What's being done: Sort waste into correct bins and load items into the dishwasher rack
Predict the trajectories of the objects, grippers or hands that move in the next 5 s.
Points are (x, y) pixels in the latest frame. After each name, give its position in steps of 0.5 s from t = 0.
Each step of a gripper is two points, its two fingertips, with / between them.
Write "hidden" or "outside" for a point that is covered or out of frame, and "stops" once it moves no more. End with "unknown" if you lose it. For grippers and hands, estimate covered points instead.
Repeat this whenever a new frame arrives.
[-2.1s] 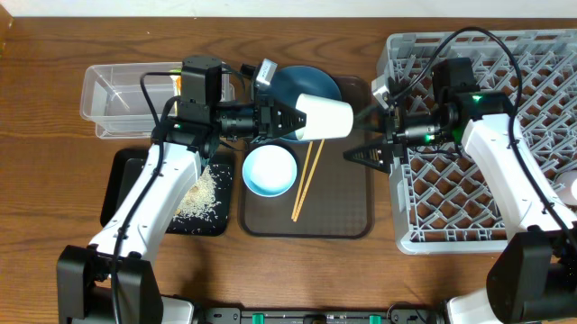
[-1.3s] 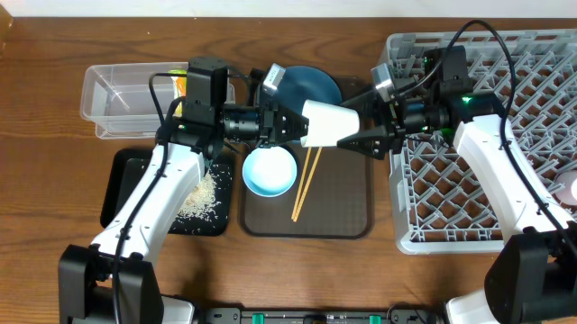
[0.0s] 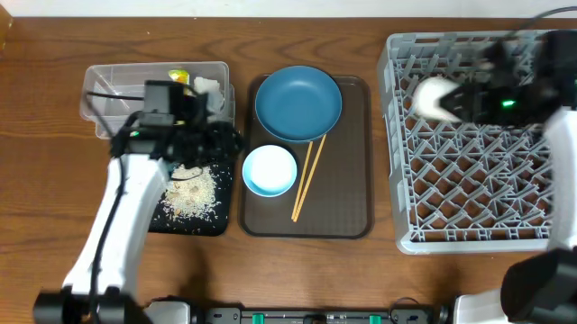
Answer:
white cup: (438, 99) (528, 142) (559, 163) hidden hidden hidden (547, 163) stops
dark blue plate: (298, 103) (298, 103) (298, 103) (298, 103) (298, 103) (298, 103) (298, 103) (303, 105) (305, 106) (305, 107) (315, 98)
robot's left gripper: (228, 146)/(245, 141) (221, 141)/(238, 138) (221, 143)/(238, 139) (221, 143)/(238, 139) (221, 144)/(238, 141) (206, 164)/(225, 159) stops
robot's right gripper: (453, 101)/(474, 105) (557, 140)/outside (559, 151)/outside (547, 152)/outside (545, 120)/outside (425, 64)/(457, 68) (340, 89)/(369, 87) (345, 102)/(351, 103) (347, 105)/(351, 105) (347, 110)/(347, 110) (364, 87)/(364, 87)

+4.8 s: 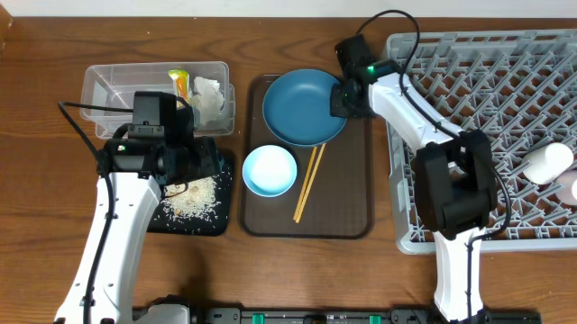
dark blue plate: (306, 108) (389, 53) (499, 29) (545, 43) (555, 61) hidden hidden hidden (554, 66) stops
robot's left gripper: (203, 164)/(223, 159) (203, 163)/(223, 159) (203, 163)/(223, 159) (203, 163)/(223, 159) (203, 164)/(223, 159) (203, 164)/(223, 159) (203, 164)/(223, 159) (203, 164)/(223, 159) (201, 164)/(224, 159) (194, 169)/(218, 163) (189, 170)/(214, 165)
robot's right gripper: (348, 107)/(348, 107) (454, 10)/(454, 10) outside outside outside outside outside (549, 48)/outside (434, 56)/(465, 46) (319, 121)/(337, 110) (287, 159)/(300, 150)

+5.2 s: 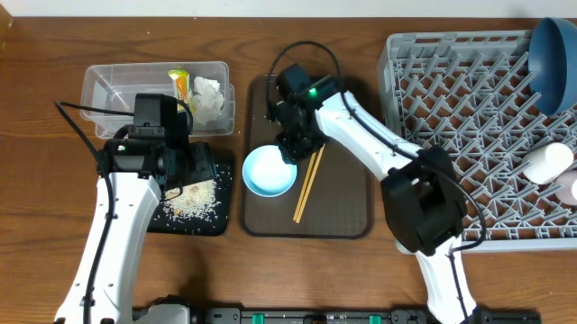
light blue bowl: (270, 170) (277, 167) (358, 71) (451, 58) (527, 50) (507, 68) (497, 72) (490, 75) hidden hidden (467, 92)
robot's right gripper: (287, 161)/(297, 155) (297, 158)/(297, 158) (392, 61)/(392, 61) (515, 34)/(515, 34) (544, 52)/(544, 52) (524, 69)/(524, 69) (508, 74)/(508, 74) (492, 86)/(493, 86) (434, 81)/(481, 84) (350, 104)/(392, 101) (308, 154)/(349, 155)

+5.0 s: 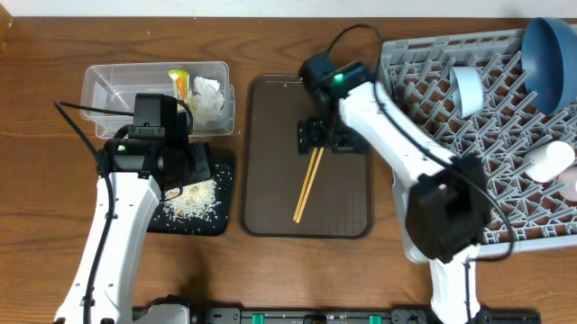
wooden chopstick: (313, 176) (313, 176) (319, 178) (324, 180) (330, 182) (341, 176) (367, 145) (435, 130) (412, 151) hidden hidden
robot's right gripper: (308, 154)/(349, 155) (310, 162)/(350, 165) (315, 170)/(353, 174) (316, 173)/(348, 176) (329, 176)/(335, 176) (343, 170)/(343, 170) (368, 133)/(368, 133) (432, 119)/(432, 119) (410, 147)/(410, 147) (405, 146)/(419, 144) (407, 147)/(418, 145)

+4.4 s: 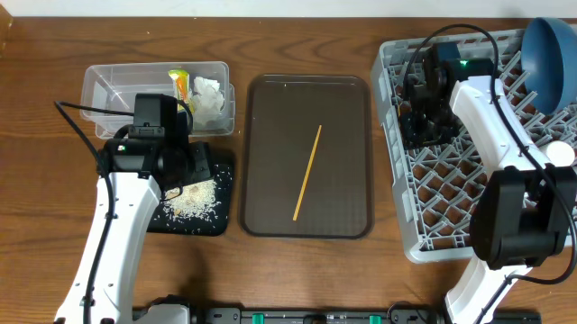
wooden chopstick: (307, 173) (307, 173) (307, 173) (307, 173) (307, 173) (307, 173) (307, 173) (308, 173) (308, 173) (308, 174) (320, 176)
robot's right gripper: (405, 147)/(419, 145) (407, 149)/(417, 148) (411, 148)/(421, 146) (400, 174)/(406, 173) (402, 169)/(403, 169) (400, 161)/(400, 161) (396, 160)/(403, 160) (392, 122)/(406, 122) (307, 149)/(327, 146) (305, 174)/(322, 174) (319, 176)/(324, 176)

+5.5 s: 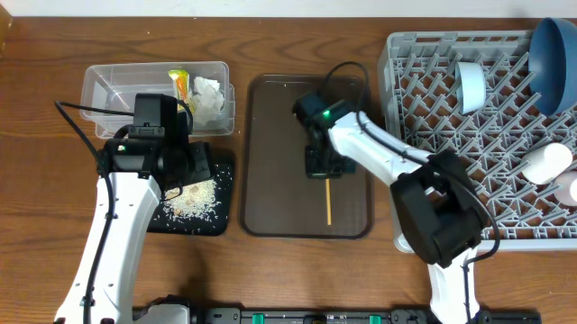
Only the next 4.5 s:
wooden chopstick: (327, 176) (384, 115) (402, 136) hidden hidden hidden hidden hidden hidden hidden
robot's left gripper: (189, 171)/(214, 165) (189, 171)/(214, 165) (189, 171)/(214, 165) (189, 171)/(214, 165) (189, 168)/(214, 162) (211, 162)/(237, 164) (198, 176)/(225, 179) (188, 195)/(217, 199) (188, 195)/(217, 199) (178, 194)/(226, 200)
robot's right gripper: (330, 175)/(330, 175) (389, 115)/(389, 115) (412, 144)/(412, 144) (404, 140)/(414, 140) (404, 132)/(418, 132) (403, 103)/(450, 104) (427, 128)/(478, 132) (430, 187)/(483, 189) (428, 213)/(479, 215) (432, 213)/(484, 216)

